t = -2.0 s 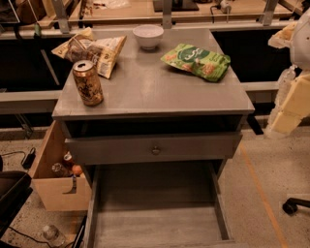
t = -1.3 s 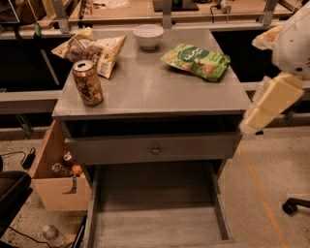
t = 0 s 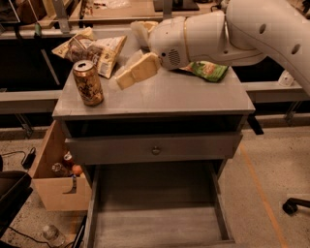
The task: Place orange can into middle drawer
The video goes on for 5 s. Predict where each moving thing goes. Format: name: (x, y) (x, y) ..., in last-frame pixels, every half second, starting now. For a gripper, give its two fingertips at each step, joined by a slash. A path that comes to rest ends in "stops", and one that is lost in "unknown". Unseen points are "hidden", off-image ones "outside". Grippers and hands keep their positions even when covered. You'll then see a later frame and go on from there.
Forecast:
orange can: (88, 83) (88, 83) (88, 83) (88, 83) (88, 83) (88, 83) (87, 82) (85, 79) (86, 64) (101, 72) (127, 108)
robot gripper: (111, 85)/(133, 25) (108, 87)/(128, 31) (98, 94)/(116, 46) (89, 97)/(105, 51) (81, 97)/(97, 53) (76, 92)/(90, 60) (76, 84)/(83, 67) (74, 81)/(82, 63) (74, 67)/(82, 48) (89, 77)/(97, 54) (118, 116)/(124, 90)

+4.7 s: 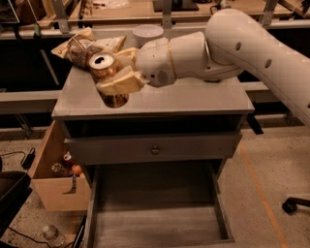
orange can: (108, 80) (136, 123) (154, 156) (163, 176) (161, 178) (168, 195) (172, 206) (166, 207) (157, 209) (148, 211) (140, 213)
robot gripper: (98, 87)/(105, 62) (128, 130)/(133, 104) (148, 163)/(151, 138) (157, 183)/(160, 159) (155, 184)/(157, 160) (162, 200)/(163, 178) (166, 212)/(168, 192) (160, 213)/(161, 194) (151, 216)/(151, 196) (142, 219)/(142, 198) (135, 219)/(135, 200)

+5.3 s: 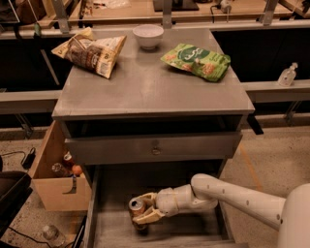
orange can: (139, 214) (139, 213) (138, 213) (138, 214) (138, 214) (143, 220) (144, 221) stops
robot gripper: (134, 220)/(133, 200) (134, 220)/(133, 200) (134, 220)/(133, 200) (133, 221)/(132, 200) (133, 222)/(132, 200) (140, 234)/(136, 190) (143, 238)/(138, 187) (140, 237)/(141, 180) (136, 239)/(139, 183) (131, 244)/(135, 191) (126, 246)/(130, 199)

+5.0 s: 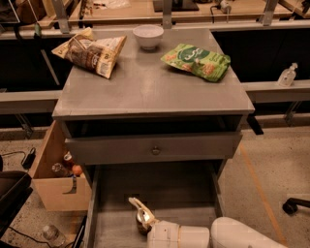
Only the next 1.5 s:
robot gripper: (126, 246)/(130, 199) (136, 246)/(144, 198) (166, 246)/(179, 198) (191, 246)/(207, 198)

